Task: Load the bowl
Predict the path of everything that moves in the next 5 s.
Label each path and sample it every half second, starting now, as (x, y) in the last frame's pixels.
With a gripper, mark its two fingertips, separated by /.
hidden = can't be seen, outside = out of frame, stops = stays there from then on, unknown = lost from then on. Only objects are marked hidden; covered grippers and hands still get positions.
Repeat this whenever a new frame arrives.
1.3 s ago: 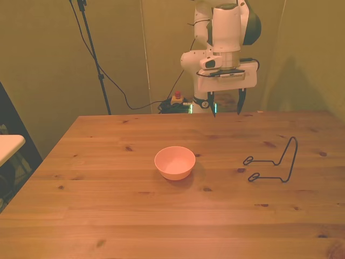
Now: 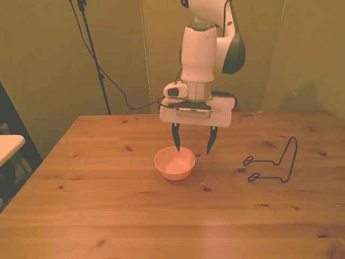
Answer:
pink bowl: (175, 163) (175, 163) (175, 163) (174, 163) (187, 159) (212, 155) (241, 151) (269, 147) (275, 150) (275, 155) (274, 157)
robot gripper: (178, 152)/(207, 155) (178, 167)/(206, 170) (181, 167)/(197, 170) (188, 169)/(194, 169) (201, 155)/(206, 158) (225, 147)/(230, 148) (252, 140)/(257, 140) (279, 133)/(284, 131) (285, 136)/(290, 134) (284, 141)/(290, 139) (281, 144)/(288, 139)

